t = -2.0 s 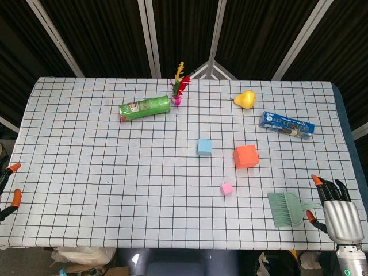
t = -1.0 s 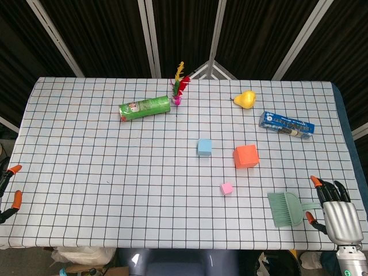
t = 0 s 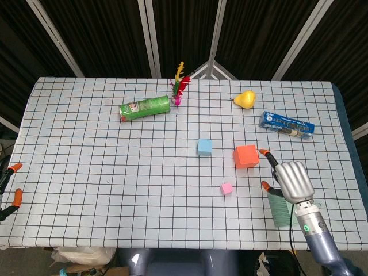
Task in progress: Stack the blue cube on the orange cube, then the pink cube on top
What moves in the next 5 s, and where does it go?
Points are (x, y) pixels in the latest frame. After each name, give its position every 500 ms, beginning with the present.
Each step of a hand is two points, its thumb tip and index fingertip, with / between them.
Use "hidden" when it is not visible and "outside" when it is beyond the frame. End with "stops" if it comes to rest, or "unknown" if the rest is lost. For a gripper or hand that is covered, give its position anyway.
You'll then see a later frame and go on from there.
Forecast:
blue cube: (205, 148) (205, 148) (205, 148) (205, 148) (205, 148) (205, 148) (204, 147) (203, 148) (204, 147) (213, 146) (231, 157)
right robot hand: (263, 182)/(260, 150) (231, 177)/(227, 150) (212, 162)/(213, 137) (207, 158)/(208, 134) (204, 157)/(205, 133) (203, 156)/(204, 133) (203, 156)/(204, 136) (202, 156)/(204, 139) (203, 154)/(205, 138) (212, 154)/(212, 138) (232, 166)/(228, 148)

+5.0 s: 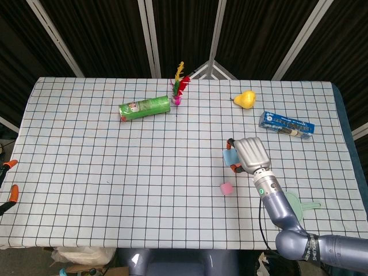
blue cube: (231, 157) (235, 156) (242, 150) (246, 150) (248, 150) stops
right robot hand: (232, 166)/(228, 148) (235, 163)/(232, 147) (243, 157)/(240, 141) (247, 156)/(245, 140) (248, 157)/(246, 141) (249, 157)/(248, 142) (248, 157)/(247, 142) (248, 157)/(247, 142) (249, 157)/(247, 142) (250, 158)/(248, 141) (251, 159)/(247, 136)

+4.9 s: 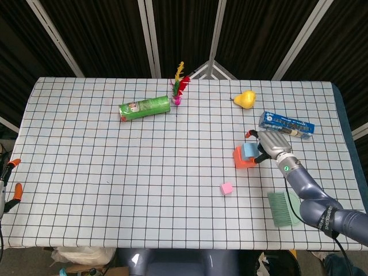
right robot hand: (250, 159)/(247, 137) (255, 162)/(250, 132) (277, 174)/(273, 140) (283, 188)/(278, 152) (268, 203)/(259, 172) (253, 204)/(244, 178) (245, 200)/(235, 177) (239, 197)/(231, 176) (236, 197)/(228, 177) (233, 198)/(226, 181) (232, 198)/(225, 183)

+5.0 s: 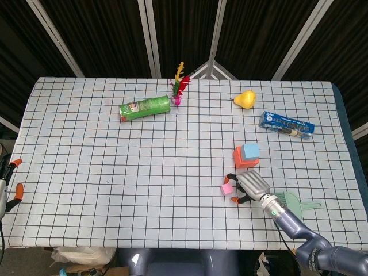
pink cube: (227, 189) (228, 192) (231, 189) (245, 168) (259, 145) (248, 141) (248, 145) (250, 147) stops
right robot hand: (232, 198)/(225, 183) (230, 197)/(227, 186) (233, 194)/(230, 182) (247, 175)/(245, 162) (260, 152)/(259, 139) (249, 147)/(248, 135) (249, 151)/(248, 139) (252, 153)/(251, 141) (254, 153)/(253, 141) (253, 154)/(253, 141) (254, 153)/(251, 137)

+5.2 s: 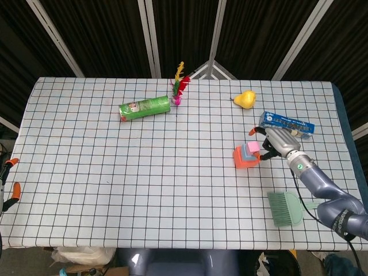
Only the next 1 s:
right robot hand: (255, 153)/(250, 135) (274, 163)/(269, 131) (311, 192)/(313, 156)

